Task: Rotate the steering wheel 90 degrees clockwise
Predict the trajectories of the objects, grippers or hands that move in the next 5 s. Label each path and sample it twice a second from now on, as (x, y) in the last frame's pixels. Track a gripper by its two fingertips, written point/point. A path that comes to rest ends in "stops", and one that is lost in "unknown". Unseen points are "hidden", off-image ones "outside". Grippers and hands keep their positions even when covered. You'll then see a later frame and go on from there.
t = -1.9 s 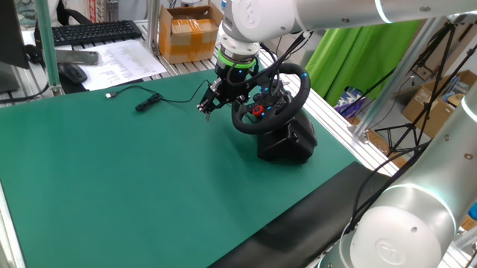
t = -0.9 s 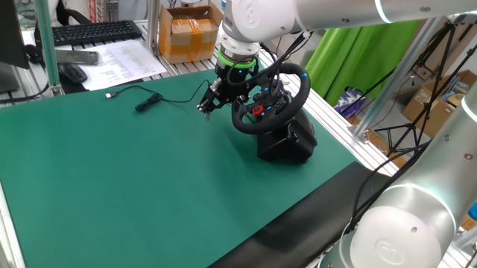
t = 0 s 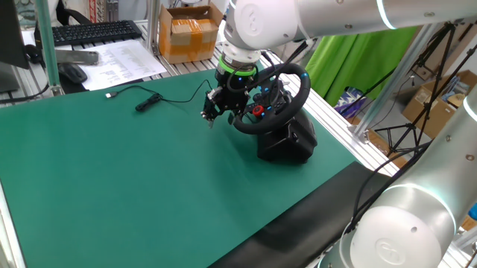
gripper: (208, 126)/(229, 124) (217, 122)/(221, 122) (228, 111)/(228, 111) (241, 96)/(241, 96) (258, 84)/(258, 84) (264, 83)/(264, 83) (264, 82)/(264, 82) (263, 82)/(263, 82) (264, 82)/(264, 82) (268, 70)/(271, 71) (278, 59)/(291, 60)

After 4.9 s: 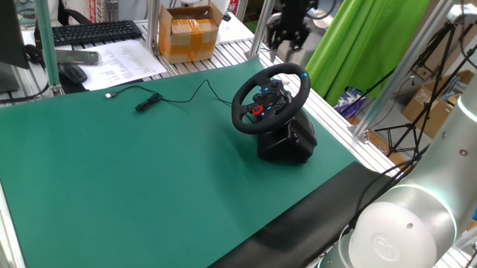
gripper: (277, 60)/(285, 61) (291, 60)/(309, 61) (297, 68)/(315, 70) (298, 75)/(315, 77) (296, 78)/(313, 80) (294, 81)/(311, 83) (292, 84)/(309, 86) (294, 86)/(307, 88) (295, 88)/(305, 89) (296, 91)/(305, 93) (295, 98)/(305, 99)

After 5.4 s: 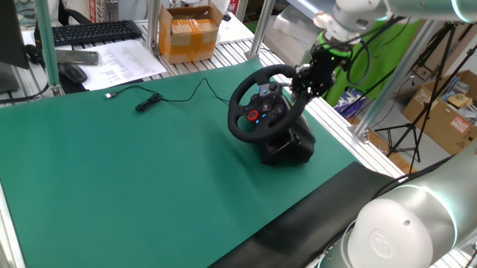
gripper: (292, 102)/(302, 104) (286, 111)/(295, 114) (285, 110)/(297, 113) (281, 98)/(310, 103) (283, 86)/(313, 90) (287, 88)/(314, 90) (291, 92)/(307, 93) (295, 98)/(304, 99) (293, 104)/(302, 105) (286, 110)/(296, 113) (279, 118)/(289, 120)

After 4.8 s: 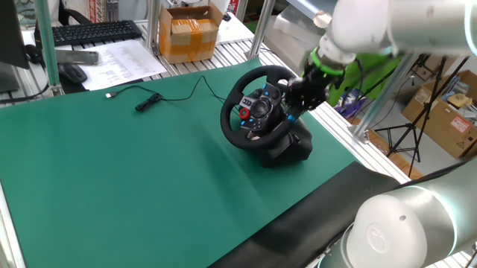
gripper: (284, 113)/(293, 116) (279, 120)/(286, 122) (276, 118)/(285, 121) (270, 114)/(294, 120) (272, 105)/(305, 111) (280, 100)/(312, 103) (285, 100)/(314, 103) (288, 102)/(308, 105) (291, 110)/(299, 112) (286, 117)/(293, 118) (282, 117)/(293, 120)

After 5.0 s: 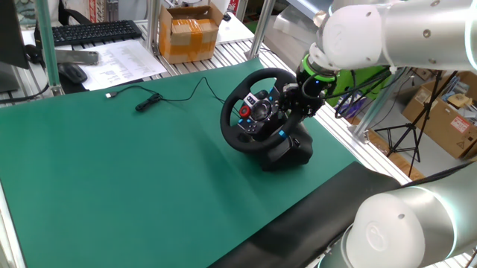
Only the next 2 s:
gripper: (282, 117)/(293, 120) (280, 111)/(302, 115) (276, 103)/(310, 108) (268, 89)/(302, 95) (261, 86)/(290, 90)

